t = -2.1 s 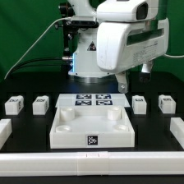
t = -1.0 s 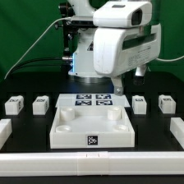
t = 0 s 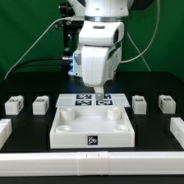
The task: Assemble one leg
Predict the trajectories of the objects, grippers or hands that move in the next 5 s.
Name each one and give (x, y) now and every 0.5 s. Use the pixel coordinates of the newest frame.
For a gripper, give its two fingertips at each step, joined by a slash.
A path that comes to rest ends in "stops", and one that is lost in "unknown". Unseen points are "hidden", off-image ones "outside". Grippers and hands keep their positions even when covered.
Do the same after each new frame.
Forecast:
white square tabletop: (92, 127) (92, 127) (92, 127) (92, 127) (92, 127) (92, 127) (91, 126) (94, 128) (107, 133) (127, 138) (135, 140)
gripper: (101, 98)/(107, 88) (101, 103)/(104, 92) (94, 109)/(94, 98) (94, 115)/(93, 103) (93, 119)/(93, 106) (93, 112)/(93, 111) (93, 112)/(93, 110) (95, 113)/(94, 112) (110, 118)/(109, 116) (126, 123)/(126, 121) (131, 124)/(131, 122)

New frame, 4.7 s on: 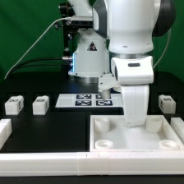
gripper: (131, 124)/(131, 122) (131, 124)/(130, 122) (132, 130)/(129, 117) (134, 122)/(133, 110) (129, 108)/(135, 98) (135, 103)/(149, 95) (140, 104)/(155, 96) (139, 105)/(157, 98) (151, 103)/(173, 98) (153, 104)/(176, 100) (153, 104)/(177, 100)

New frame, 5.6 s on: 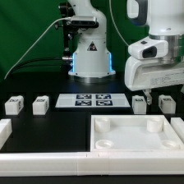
white table leg with tags: (167, 104) (167, 104) (167, 104) (167, 104) (167, 104) (167, 104) (166, 104) (165, 102) (165, 98) (166, 93) (167, 93)
gripper: (154, 103)/(178, 99) (158, 100)/(182, 98) (155, 102)/(180, 100) (156, 104)/(181, 102) (153, 104)/(177, 102) (154, 107)/(178, 105) (152, 107)/(174, 105) (158, 106)/(168, 105) (158, 105)/(168, 104) (159, 92)/(170, 91) (162, 96)/(173, 94)

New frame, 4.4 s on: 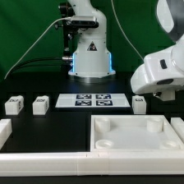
white table leg with tags: (166, 93) (166, 93) (162, 85) (159, 79) (151, 83) (153, 84) (150, 88) (148, 92) (147, 96) (156, 99) (156, 102)
gripper: (159, 95)/(170, 93) (161, 95)/(172, 93) (155, 88)/(167, 86) (153, 80)/(165, 78) (144, 85)/(156, 82) (146, 87)/(158, 84) (143, 90)/(156, 87) (144, 94)/(158, 91) (139, 95)/(154, 93) (150, 99)/(165, 97) (148, 101)/(164, 99)

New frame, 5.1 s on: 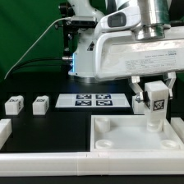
white table leg with tags: (156, 103) (161, 107) (167, 114) (167, 114) (169, 116) (170, 118) (170, 124) (171, 126) (175, 125) (176, 126) (172, 125)
gripper: (147, 102)/(163, 100) (153, 107)/(169, 105) (158, 113)/(174, 111) (159, 113)/(175, 111) (158, 115)/(174, 113) (161, 116)/(177, 114) (161, 121)/(177, 119) (162, 124)/(178, 122) (163, 123)/outside (153, 123)/outside (145, 113)/(180, 109)

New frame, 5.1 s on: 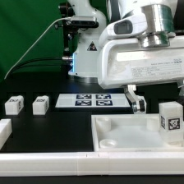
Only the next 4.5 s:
white square tabletop: (137, 139) (134, 138) (133, 138) (133, 138) (133, 138) (133, 138) (133, 138) (138, 139) (139, 139) (142, 139)
white table leg with tags: (171, 125) (166, 126) (164, 126) (164, 126) (164, 126) (164, 126) (164, 126) (169, 126) (169, 126) (173, 126)
gripper: (143, 111)/(178, 107) (135, 110)/(171, 104) (140, 109)/(175, 102) (140, 110)/(176, 103) (142, 111)/(178, 104) (146, 117)/(182, 110) (154, 118)/(178, 113) (159, 118)/(176, 114) (160, 117)/(178, 115) (169, 115)/(182, 116)

